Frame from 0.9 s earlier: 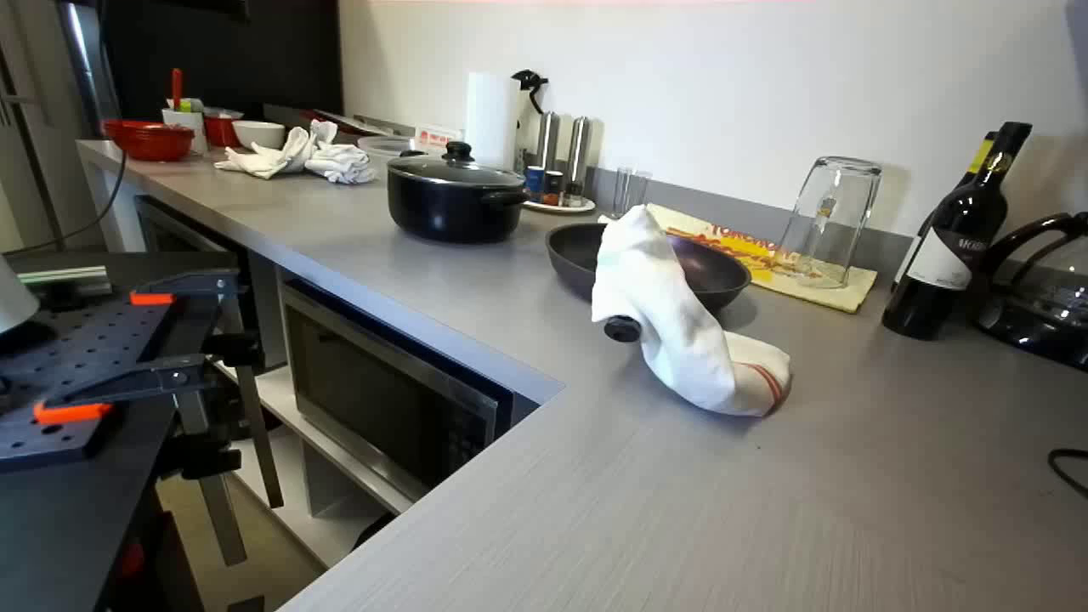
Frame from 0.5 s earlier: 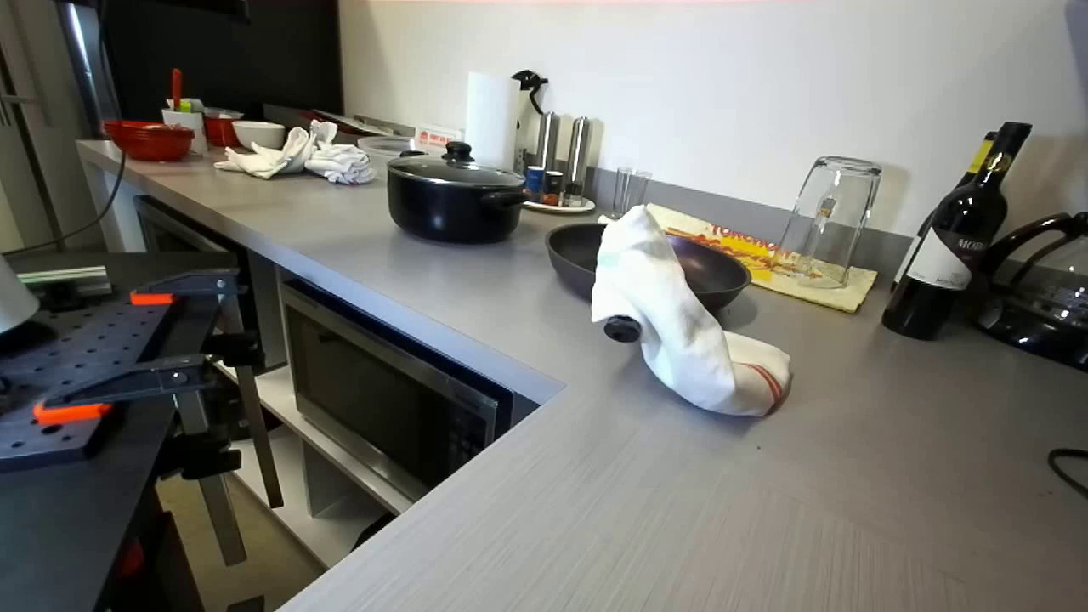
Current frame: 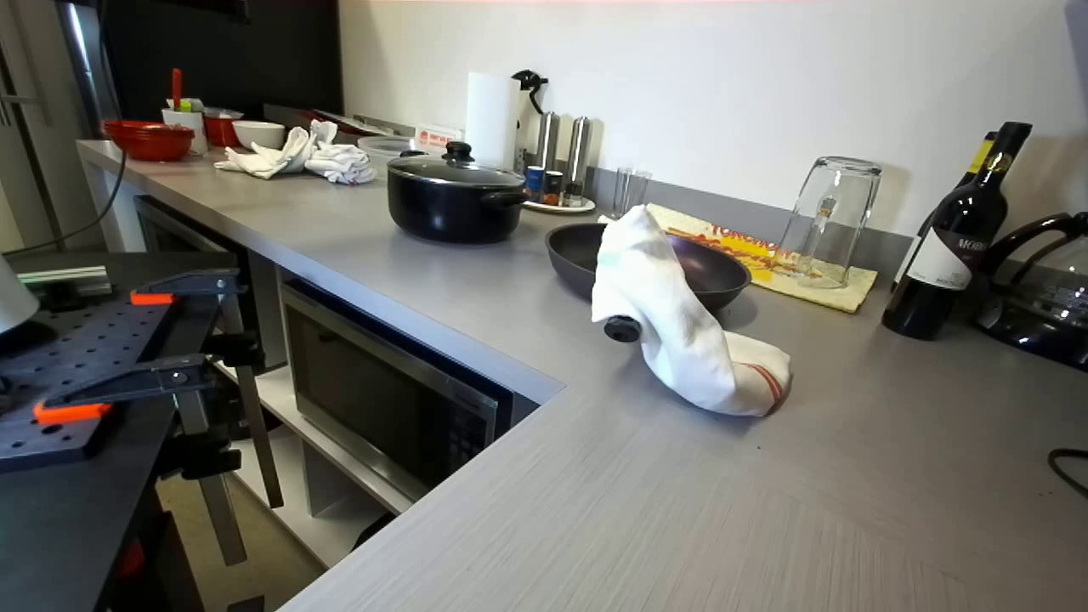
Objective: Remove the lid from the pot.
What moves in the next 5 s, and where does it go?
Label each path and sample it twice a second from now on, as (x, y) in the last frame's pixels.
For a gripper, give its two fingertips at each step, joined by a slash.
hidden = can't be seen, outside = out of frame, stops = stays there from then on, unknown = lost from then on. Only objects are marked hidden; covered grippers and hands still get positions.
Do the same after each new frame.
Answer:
glass lid with black knob: (456, 168) (456, 168) (456, 168) (456, 168) (456, 168) (456, 168) (456, 168) (456, 167) (455, 159) (465, 129) (490, 127)
gripper: outside (430, 23)/(397, 27) (463, 68)/(424, 68) (487, 103)/(447, 101) (488, 130)/(449, 125) (475, 146)/(437, 139) (468, 155)/(437, 149) (465, 156)/(445, 152) (464, 147)/(444, 144) (472, 114)/(452, 112) (501, 110)/(481, 110)

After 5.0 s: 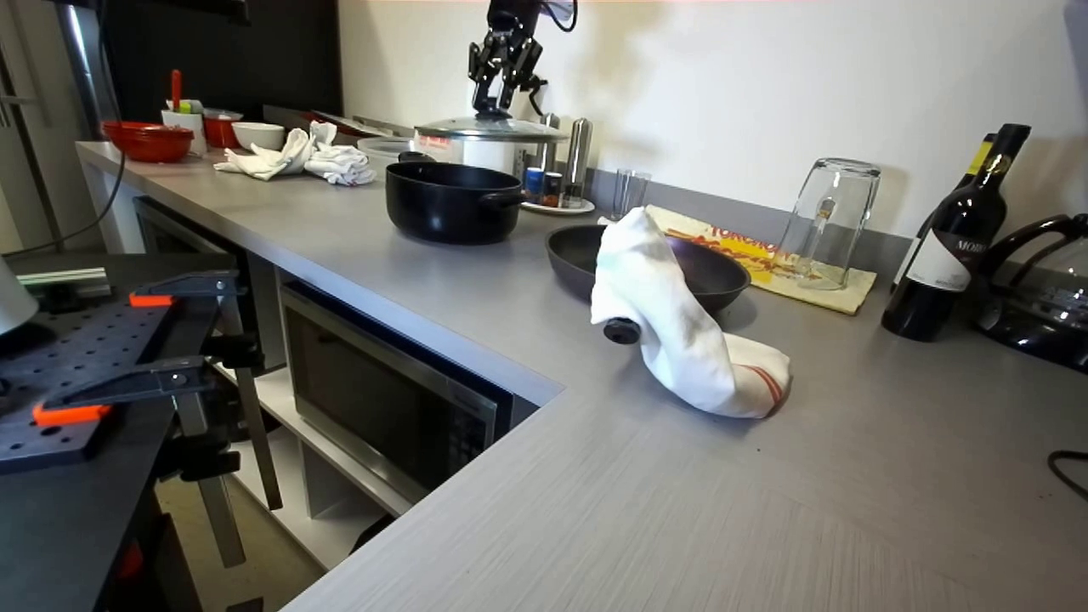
glass lid with black knob: (490, 127) (499, 153) (479, 182) (460, 210) (447, 237) (432, 261) (435, 268) (441, 272) stops
gripper: (501, 110)/(481, 110) (511, 133)/(491, 133) (491, 163)/(475, 159) (460, 185)/(448, 177) (450, 214)/(439, 205) (438, 242)/(426, 231) (441, 250)/(428, 239) (447, 255)/(434, 244) (451, 257)/(434, 241) (458, 256)/(434, 235) (460, 248)/(436, 228)

